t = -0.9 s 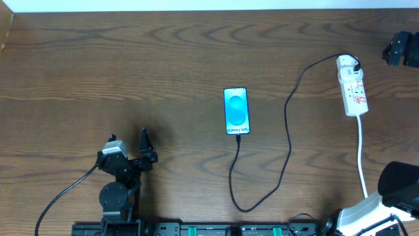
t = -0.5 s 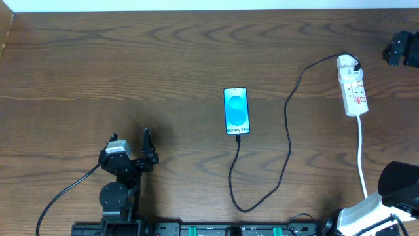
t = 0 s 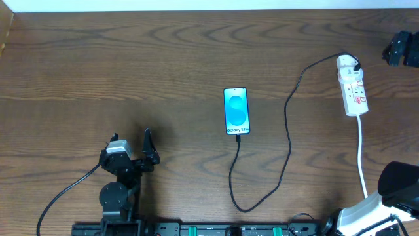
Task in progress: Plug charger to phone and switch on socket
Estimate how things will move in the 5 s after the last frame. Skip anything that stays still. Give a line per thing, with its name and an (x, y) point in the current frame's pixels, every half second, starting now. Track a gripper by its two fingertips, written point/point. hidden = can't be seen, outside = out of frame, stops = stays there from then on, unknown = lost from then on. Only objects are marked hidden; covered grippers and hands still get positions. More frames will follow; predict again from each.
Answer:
robot's right gripper: (387, 52)/outside (387, 52)/outside (387, 52)/outside (390, 49)/outside (365, 36)/(403, 40) (298, 75)/(330, 66) (303, 106)/(339, 96) (308, 121)/(347, 114) (310, 133)/(345, 128) (311, 133)/(349, 129) (311, 133)/(349, 129)

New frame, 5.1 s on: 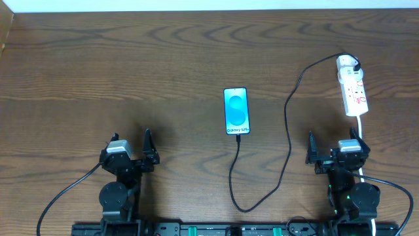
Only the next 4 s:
robot's right gripper: (311, 133)/(349, 129) (311, 133)/(349, 129) (314, 132)/(352, 129) (319, 130)/(357, 131) stops

